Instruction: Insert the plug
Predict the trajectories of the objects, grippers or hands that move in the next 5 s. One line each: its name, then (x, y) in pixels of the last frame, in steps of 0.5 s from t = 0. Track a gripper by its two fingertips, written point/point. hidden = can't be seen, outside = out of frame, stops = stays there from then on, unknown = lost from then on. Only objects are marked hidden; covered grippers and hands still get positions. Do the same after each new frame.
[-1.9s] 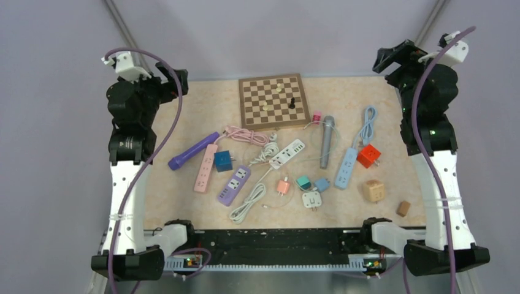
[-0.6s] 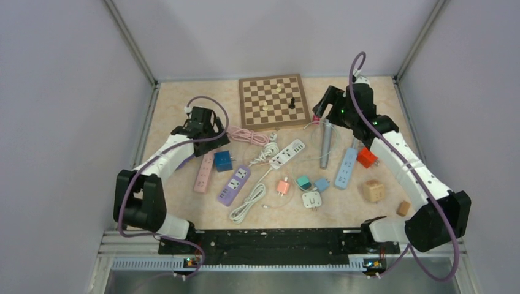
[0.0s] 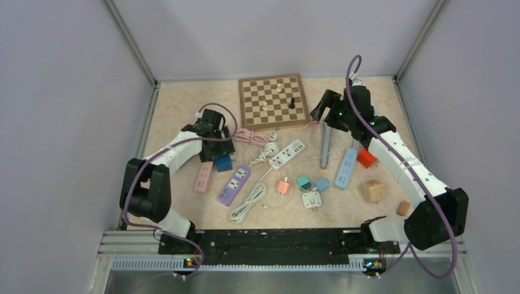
dark blue cube plug adapter: (223, 161) (223, 161) (223, 158) (240, 131) (253, 120) (257, 121) (257, 121) (257, 108) (258, 96) stops
robot's left gripper: (213, 160)/(232, 153) (215, 158)/(230, 153) (216, 157)/(230, 154) (231, 122)/(245, 128) (249, 110)/(259, 127) (257, 114)/(263, 133) (254, 112)/(261, 130) (235, 102)/(255, 126) (230, 91)/(251, 103) (250, 93)/(262, 109) (261, 98)/(268, 111)
robot's right gripper: (311, 114)/(329, 120) (312, 117)/(329, 124) (312, 120)/(328, 127) (283, 120)/(297, 119) (259, 115)/(271, 107) (247, 122)/(264, 111) (250, 121)/(260, 116) (253, 111)/(261, 104) (258, 95)/(260, 86) (266, 101)/(262, 89) (268, 102)/(263, 89)

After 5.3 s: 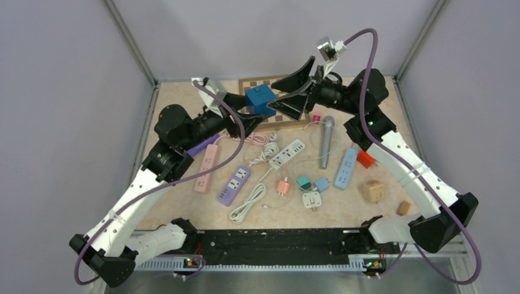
dark blue cube plug adapter: (261, 100) (263, 109) (266, 118) (280, 124) (290, 130) (252, 155) (241, 164) (244, 167) (242, 167) (242, 168) hidden
robot's left gripper: (255, 99)/(266, 114) (253, 117)/(263, 133) (252, 113)/(262, 129) (245, 106)/(262, 128) (232, 119)/(255, 128) (187, 133)/(210, 125) (155, 138)/(176, 126) (149, 137)/(171, 124) stops
robot's right gripper: (266, 102)/(271, 85) (253, 110)/(272, 98) (252, 121)/(271, 112) (258, 118)/(270, 113) (288, 134)/(300, 129) (252, 157)/(261, 148) (238, 169)/(246, 160) (241, 173)/(249, 163) (240, 173)/(248, 163) (240, 176)/(248, 166) (239, 178)/(248, 168)

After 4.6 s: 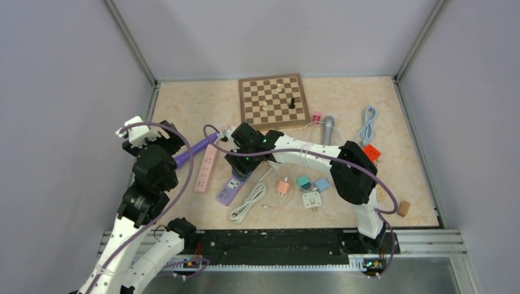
red cube plug adapter: (369, 156) (369, 156) (369, 156) hidden hidden (368, 156) (366, 155) (360, 128) (303, 113) (271, 119) (262, 117)
robot's left gripper: (150, 136)/(172, 124) (148, 137)/(170, 124) (145, 135)/(171, 121) (151, 124)/(178, 112) (188, 117)/(213, 113) (192, 115)/(217, 111) (189, 115)/(214, 111) (196, 114)/(220, 111) (231, 107)/(251, 117) (248, 105)/(260, 131) (259, 107)/(267, 132)
robot's right gripper: (239, 176)/(248, 166) (239, 178)/(248, 168) (232, 177)/(248, 162) (254, 143)/(275, 135) (333, 172)/(353, 180) (359, 151)/(379, 167) (364, 152)/(374, 159) (363, 123)/(373, 132) (295, 108)/(301, 110) (272, 122)/(268, 119) (261, 120)/(258, 119)

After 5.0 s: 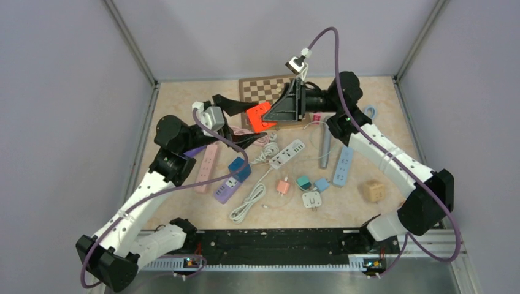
red cube plug adapter: (261, 117) (262, 119) (269, 139) (267, 143) (263, 151) (263, 155) (263, 157) (264, 159) (304, 138) (343, 138) (346, 148)
robot's left gripper: (259, 107)/(267, 131) (261, 109)/(268, 132) (269, 131)/(269, 153) (266, 137)/(262, 155) (264, 150)/(254, 166) (265, 152)/(257, 164) (265, 156)/(256, 167) (264, 145)/(255, 162) (231, 111)/(245, 129) (226, 113)/(243, 126) (225, 117)/(242, 129)
robot's right gripper: (261, 119)/(258, 119) (259, 119)/(258, 122) (274, 112)/(281, 107) (289, 128)/(290, 96) (278, 147)/(268, 112) (262, 172)/(247, 141) (260, 170)/(250, 149) (262, 170)/(253, 148) (300, 141)/(306, 125) (343, 147)/(352, 135) (342, 152)/(351, 141)

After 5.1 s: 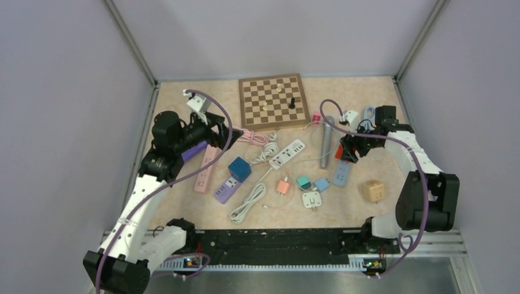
red cube plug adapter: (345, 151) (346, 157) (346, 156) (347, 155) (346, 155) (345, 154) (345, 152) (342, 152) (338, 155) stops
small light blue charger: (322, 184) (322, 184) (322, 184) (322, 184) (322, 184) (322, 184) (321, 184) (316, 182) (311, 180) stops
robot's left gripper: (225, 119)/(242, 131) (227, 122)/(244, 134) (226, 121)/(244, 134) (227, 122)/(244, 136) (226, 123)/(244, 137) (226, 125)/(244, 139) (230, 128)/(247, 141) (256, 134)/(271, 149) (268, 135)/(283, 149) (268, 132)/(283, 147) (265, 131)/(281, 146)
robot's right gripper: (342, 157)/(350, 146) (343, 163)/(352, 152) (343, 163)/(352, 152) (344, 162)/(353, 152) (343, 162)/(351, 151) (342, 163)/(350, 153) (342, 160)/(349, 151) (339, 156)/(348, 150) (333, 160)/(343, 153) (335, 167)/(344, 157) (335, 166)/(343, 157)

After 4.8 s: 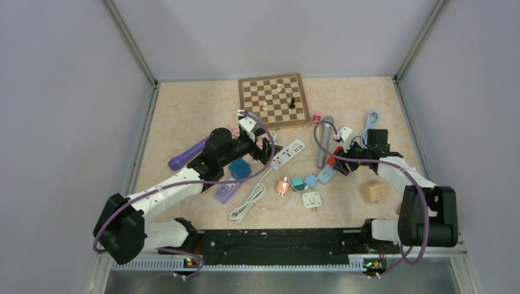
beige cube plug adapter: (374, 191) (374, 191) (374, 191) (374, 191) (374, 191) (374, 191) (374, 191) (374, 191) (373, 190) (373, 180) (338, 123)
robot's left gripper: (266, 131)/(282, 146) (261, 129)/(278, 144) (251, 127)/(271, 139) (248, 129)/(269, 137) (254, 131)/(275, 138) (255, 130)/(275, 138) (251, 130)/(271, 137) (248, 129)/(269, 137) (247, 129)/(268, 136) (247, 130)/(268, 137) (260, 114)/(280, 126)
robot's right gripper: (335, 167)/(343, 157) (333, 161)/(347, 146) (340, 124)/(361, 127) (351, 141)/(370, 154) (345, 159)/(356, 167) (344, 160)/(349, 164) (356, 142)/(379, 155) (371, 174)/(392, 191) (362, 182)/(379, 201) (367, 173)/(379, 189) (350, 110)/(360, 124)

